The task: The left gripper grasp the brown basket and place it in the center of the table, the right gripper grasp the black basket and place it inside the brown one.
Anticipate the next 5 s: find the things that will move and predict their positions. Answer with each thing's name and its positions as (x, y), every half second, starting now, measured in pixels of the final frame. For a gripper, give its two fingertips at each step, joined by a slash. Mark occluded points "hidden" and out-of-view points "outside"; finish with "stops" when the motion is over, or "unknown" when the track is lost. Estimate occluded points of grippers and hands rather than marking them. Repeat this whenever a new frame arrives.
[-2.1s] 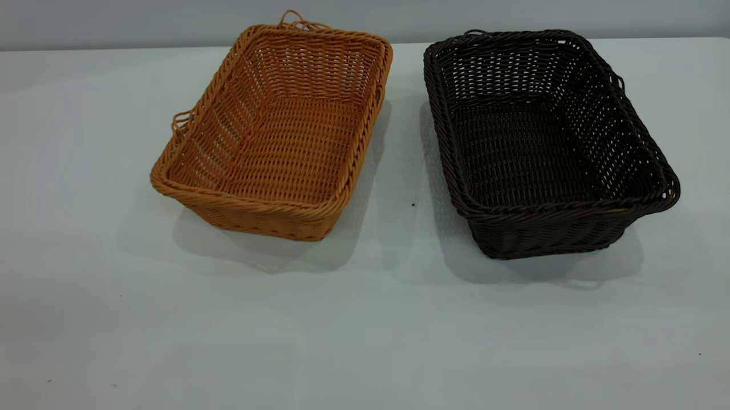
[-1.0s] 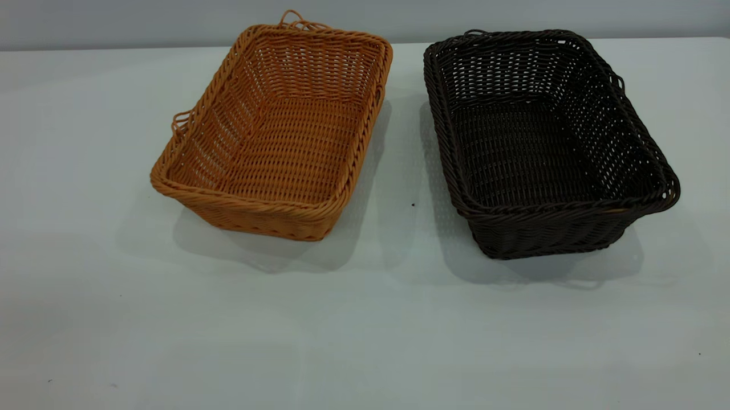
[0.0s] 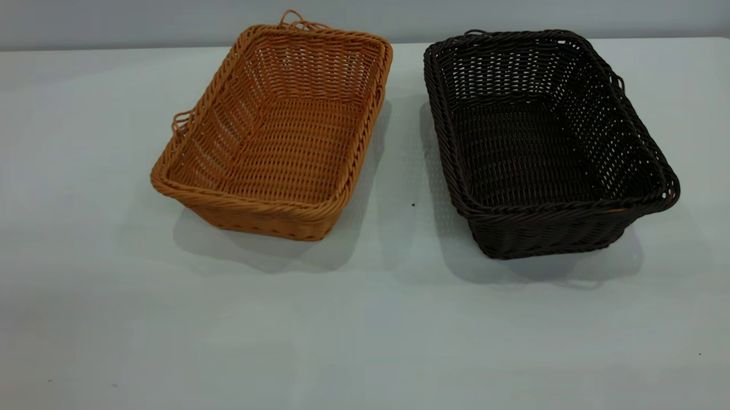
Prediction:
brown wicker basket: (276, 132) (276, 132) (276, 132) (276, 132) (276, 132) (276, 132) (276, 132) (276, 132) (275, 133) (286, 140) (319, 175)
black wicker basket: (546, 142) (546, 142) (546, 142) (546, 142) (546, 142) (546, 142) (546, 142) (546, 142) (550, 143) (546, 141) (600, 69)
robot's left gripper: outside outside outside (47, 8)/(90, 5) (47, 4)/(91, 2) (91, 34)/(132, 30) (196, 87)/(230, 88) (208, 123)/(236, 125) (220, 137)/(234, 138) (236, 135)/(241, 135) (263, 138)/(266, 141)
robot's right gripper: outside outside (650, 105)/(699, 152) (488, 166)/(535, 217) (484, 185)/(513, 239) (553, 207)/(577, 258) (556, 212)/(579, 263) (563, 216)/(583, 261) (567, 246)/(580, 272) (576, 229)/(579, 236) (687, 93)/(691, 101)

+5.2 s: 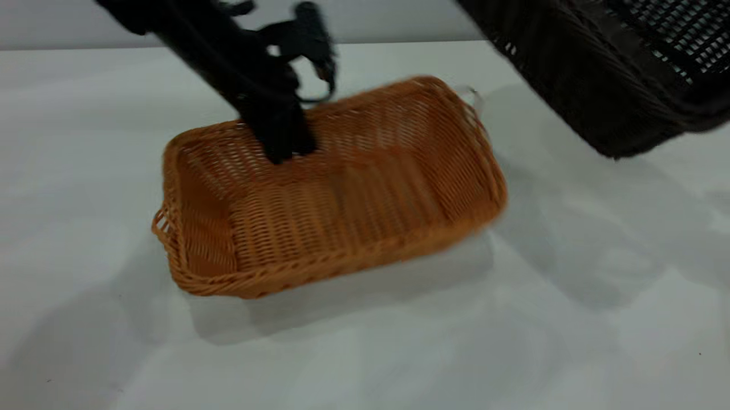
brown wicker basket: (332, 189) (345, 204) (344, 202) (344, 202) (344, 202) (346, 201) (349, 201) stops
black wicker basket: (622, 40) (616, 23) (622, 16) (629, 9) (517, 48) (371, 117) (357, 153) (355, 167) stops
robot's left gripper: (304, 145)/(305, 149) (344, 151)/(343, 156) (345, 136)/(344, 159) (349, 7)/(354, 40) outside outside outside outside outside stops
robot's right gripper: (697, 96)/(701, 105) (691, 66)/(695, 75) (689, 59)/(692, 68) (697, 4)/(701, 13) (613, 50)/(619, 56) (498, 124)/(505, 127) (485, 153)/(493, 155) (466, 155)/(505, 161) (483, 105)/(528, 109) outside outside

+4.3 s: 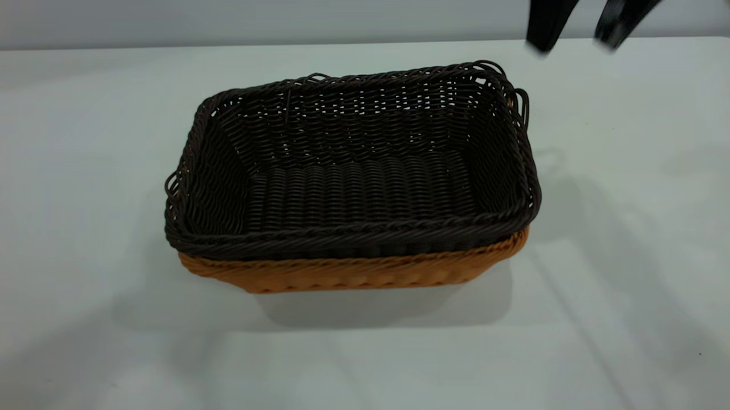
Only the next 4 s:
robot's right gripper: (540, 53)/(588, 52) outside outside outside outside outside outside stops

